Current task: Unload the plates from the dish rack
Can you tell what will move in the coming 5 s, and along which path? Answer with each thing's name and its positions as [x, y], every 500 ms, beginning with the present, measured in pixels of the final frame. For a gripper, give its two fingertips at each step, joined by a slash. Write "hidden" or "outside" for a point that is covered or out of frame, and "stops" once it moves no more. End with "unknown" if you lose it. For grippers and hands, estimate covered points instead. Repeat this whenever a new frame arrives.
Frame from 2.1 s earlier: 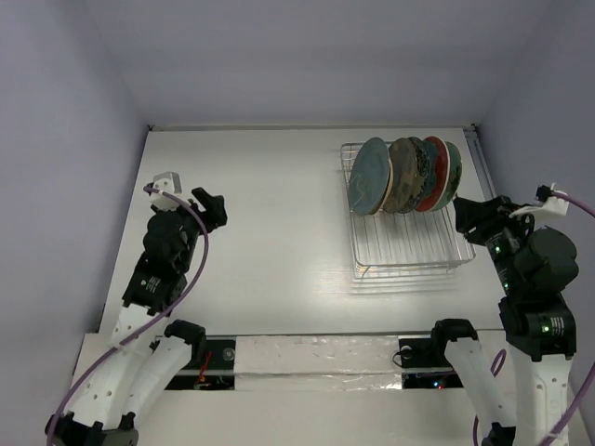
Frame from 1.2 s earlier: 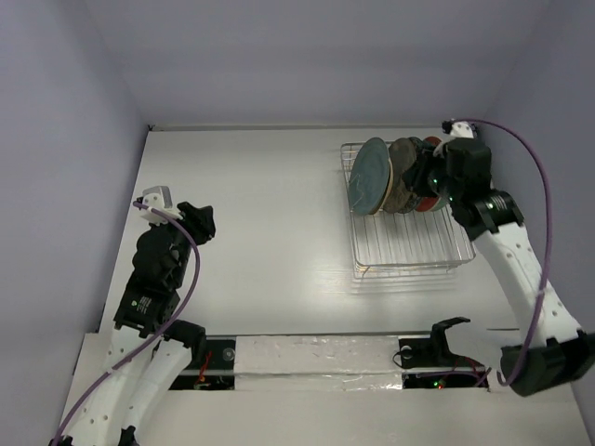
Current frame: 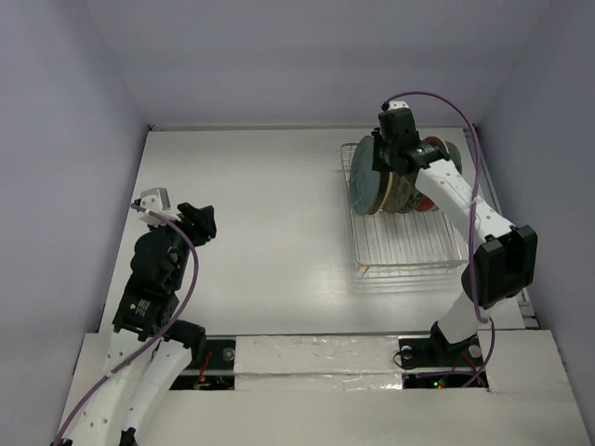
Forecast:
plain teal plate: [366, 176] [366, 177] [326, 166] [274, 153] [264, 197] [265, 207] [269, 216] stops
right gripper: [374, 154]/[377, 168] [371, 162]/[375, 172] [336, 155]/[340, 162] [292, 146]/[297, 152] [279, 188]/[284, 193] [282, 202]/[287, 207] [288, 217]/[298, 222] [315, 202]/[329, 207] [362, 175]/[375, 180] [371, 180]/[385, 187] [376, 169]/[381, 175]

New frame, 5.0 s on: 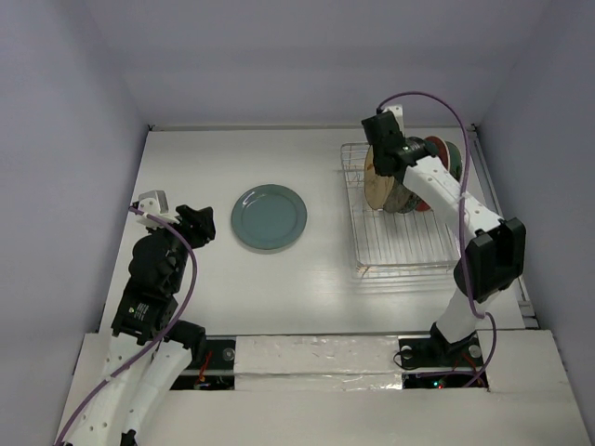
tan plate with bird design: [379, 175] [354, 144] [272, 173] [263, 203] [266, 212] [269, 216] stops
gray plate with deer design: [397, 176] [397, 176] [397, 176] [397, 176] [397, 176] [397, 176] [397, 176] [397, 176] [397, 175] [362, 172] [302, 169]
right gripper: [376, 169]/[381, 175] [371, 155]/[376, 160] [294, 172]/[299, 178] [282, 201]/[288, 206] [283, 212]/[295, 217] [294, 207]/[305, 221] [342, 187]/[347, 205] [403, 174]/[416, 180] [403, 174]/[413, 178] [373, 170]/[379, 175] [322, 169]/[328, 175]

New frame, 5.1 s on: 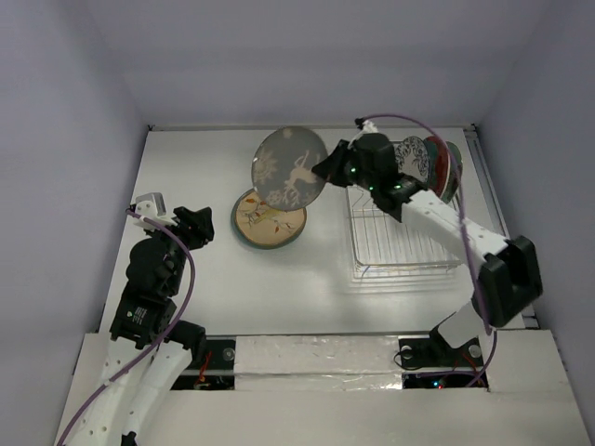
gray plate with deer design: [290, 168] [275, 194] [272, 207] [274, 213] stops
white plate with blue floral rim: [408, 175] [408, 175] [408, 175] [408, 175] [408, 175] [408, 175] [408, 174] [420, 155] [343, 151] [295, 182] [272, 209]
left gripper: [178, 208]/[209, 209] [178, 208]/[209, 209] [178, 208]/[209, 209] [175, 210]/[208, 209] [168, 214]/[202, 211] [165, 216]/[200, 211] [168, 216]/[204, 211] [170, 216]/[206, 212] [172, 214]/[208, 211] stops
right gripper: [312, 169]/[318, 175] [294, 193]/[302, 199] [288, 205]/[297, 211] [288, 214]/[306, 219] [347, 187]/[366, 193] [400, 168]/[416, 175] [415, 171]/[427, 175] [426, 156]/[433, 161] [360, 155]/[367, 162] [315, 184]/[321, 190] [292, 210]/[299, 215]

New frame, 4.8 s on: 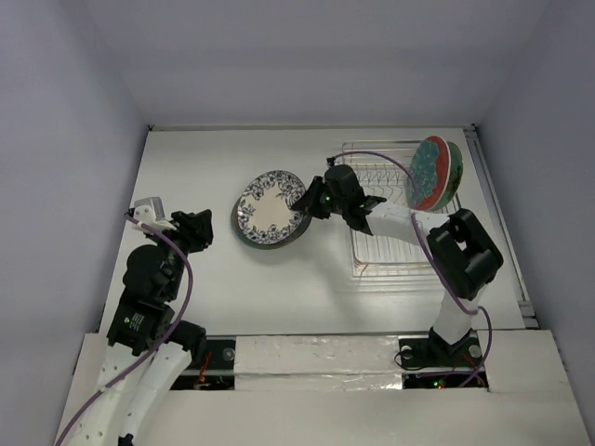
red plate with teal flower: [429, 174] [429, 174] [429, 174] [429, 174] [429, 173] [420, 163] [383, 131] [284, 182] [274, 207] stops
right gripper: [291, 207]/[297, 212] [297, 211]/[307, 215] [329, 202]/[343, 206] [410, 172]/[425, 179] [434, 168]/[447, 174] [427, 163]/[434, 168] [401, 139]/[407, 149] [305, 184]/[310, 189] [292, 208]/[302, 213] [302, 205]/[323, 213] [362, 179]/[379, 187]

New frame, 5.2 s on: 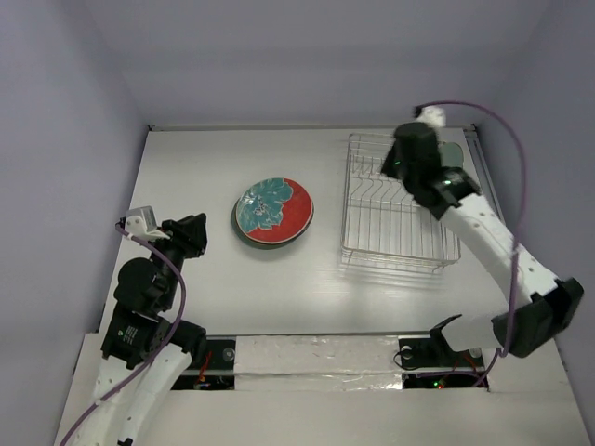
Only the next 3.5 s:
light green plate with flower: [441, 176] [441, 176] [441, 174] [446, 151] [352, 156] [286, 186] [274, 207] [273, 210]
right gripper: [382, 171]/[398, 178] [443, 169]/[457, 177] [444, 174]/[451, 180] [448, 154]/[454, 160] [366, 159]/[371, 165] [307, 187]/[312, 192] [288, 206]/[304, 214] [320, 195]/[346, 214]

